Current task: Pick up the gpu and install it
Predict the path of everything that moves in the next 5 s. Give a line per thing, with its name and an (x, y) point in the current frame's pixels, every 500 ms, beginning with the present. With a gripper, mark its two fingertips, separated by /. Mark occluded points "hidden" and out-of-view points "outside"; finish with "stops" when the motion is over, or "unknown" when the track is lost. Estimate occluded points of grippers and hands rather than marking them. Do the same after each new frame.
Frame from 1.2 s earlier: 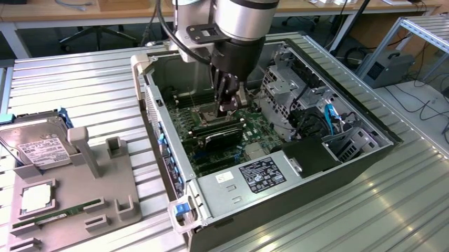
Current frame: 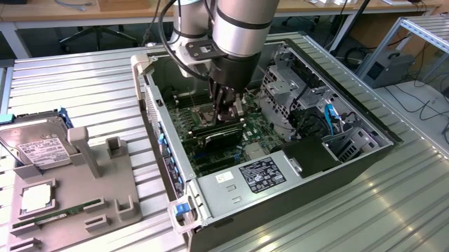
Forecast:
gripper: (218, 120)/(218, 121) (217, 121)/(217, 122) (216, 124)/(217, 124) (216, 127)/(216, 127) (216, 128)/(216, 128) stops

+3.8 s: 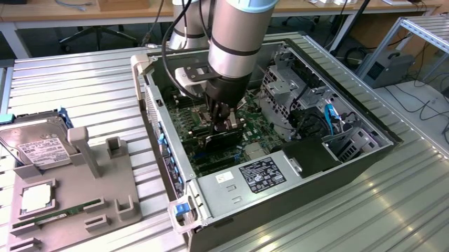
gripper: (215, 131)/(215, 131) (215, 131)/(215, 131) (215, 131)/(215, 131) (215, 131)/(215, 131) (214, 131)/(214, 132) (214, 131)/(214, 132) (214, 131)/(214, 131) (214, 129)/(214, 129) (215, 126)/(215, 127) (215, 123)/(215, 123) (217, 117)/(217, 117)

